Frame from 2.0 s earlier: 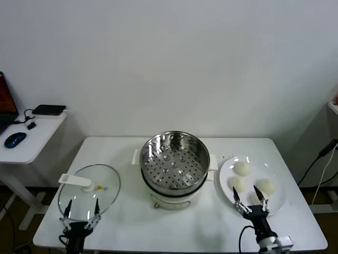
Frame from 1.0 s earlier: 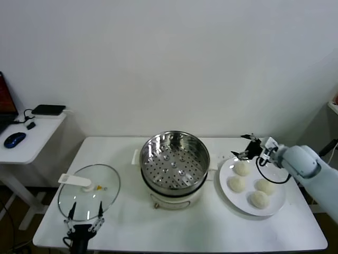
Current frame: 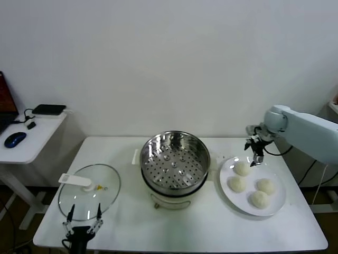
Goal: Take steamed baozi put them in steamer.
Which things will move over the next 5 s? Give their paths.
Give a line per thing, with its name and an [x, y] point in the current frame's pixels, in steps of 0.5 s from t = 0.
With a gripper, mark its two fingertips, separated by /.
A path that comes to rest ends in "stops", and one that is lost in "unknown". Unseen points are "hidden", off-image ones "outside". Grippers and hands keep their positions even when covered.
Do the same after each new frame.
white baozi: [242, 169] [242, 169] [242, 168] [241, 168] [233, 146] [205, 130] [176, 136] [174, 145] [174, 150] stops
robot's right gripper: [247, 150]/[252, 166] [246, 156]/[251, 172] [243, 159]/[247, 174] [244, 162]/[247, 173] [234, 137]/[239, 149] [194, 120]/[204, 131] [168, 132]/[182, 138] [167, 142]/[181, 145] [166, 141]/[184, 146] [170, 133]/[190, 140] [204, 128]/[220, 142]

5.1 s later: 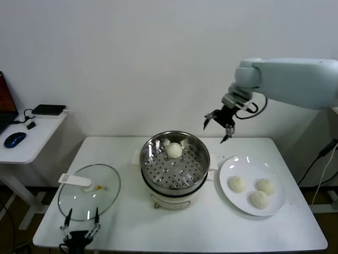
white baozi: [237, 184] [237, 184] [237, 184] [237, 184] [236, 177] [236, 168] [229, 158] [199, 149] [166, 153] [158, 160] [156, 162]
robot's right gripper: [211, 131]/[226, 146] [236, 155]/[243, 173] [238, 169]/[243, 187] [236, 173]/[240, 190] [236, 174]/[239, 189] [235, 170]/[238, 182] [228, 145]/[232, 158] [193, 139]/[196, 153] [163, 145]/[166, 158] [156, 153]/[158, 166] [162, 142]/[166, 160]

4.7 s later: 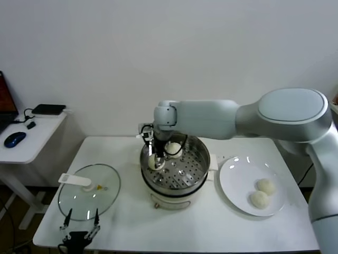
white baozi: [259, 199] [259, 199] [259, 199] [259, 199] [259, 199] [258, 195] [253, 186] [249, 177] [217, 169] [189, 165] [175, 177]
robot's right gripper: [154, 151]/[157, 167] [179, 136]/[185, 153] [234, 149]/[243, 167] [252, 172]/[262, 191] [256, 186]/[266, 205] [256, 187]/[265, 206] [257, 191]/[263, 204] [244, 167]/[253, 180] [209, 147]/[222, 159] [181, 161]/[197, 167] [168, 173]/[182, 177]

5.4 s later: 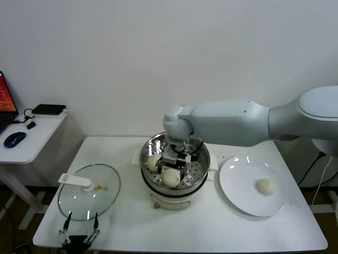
white baozi: [266, 186] [266, 186] [266, 186] [266, 186] [266, 186] [266, 186] [265, 183] [261, 174] [236, 150] [210, 148] [203, 154]
robot's right gripper: [162, 172]/[182, 179] [187, 147]/[206, 158] [234, 146]/[248, 163] [256, 160]/[267, 177] [264, 171]/[275, 189] [265, 177]/[275, 194] [265, 180]/[272, 192] [261, 169]/[268, 181] [237, 142]/[243, 155] [208, 141]/[213, 153] [195, 147]/[200, 159]

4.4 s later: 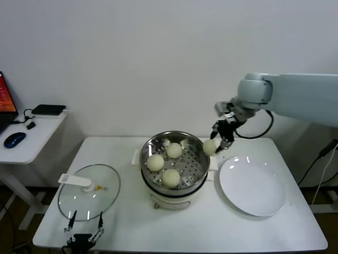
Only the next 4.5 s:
white baozi: [211, 147] [204, 153] [197, 158] [191, 163] stops
robot's left gripper: [76, 206]/[101, 207] [74, 207]/[99, 207] [74, 207]/[99, 208] [73, 208]/[98, 208] [73, 208]/[99, 208] [74, 208]/[100, 209] [79, 212]/[104, 214] stops
robot's right gripper: [213, 139]/[218, 152] [196, 146]/[200, 158] [191, 152]/[196, 164] [190, 148]/[197, 165] [197, 131]/[201, 150] [203, 120]/[197, 140] [188, 107]/[171, 125] [235, 166]/[215, 171] [249, 190]/[227, 192] [252, 199]/[229, 200]

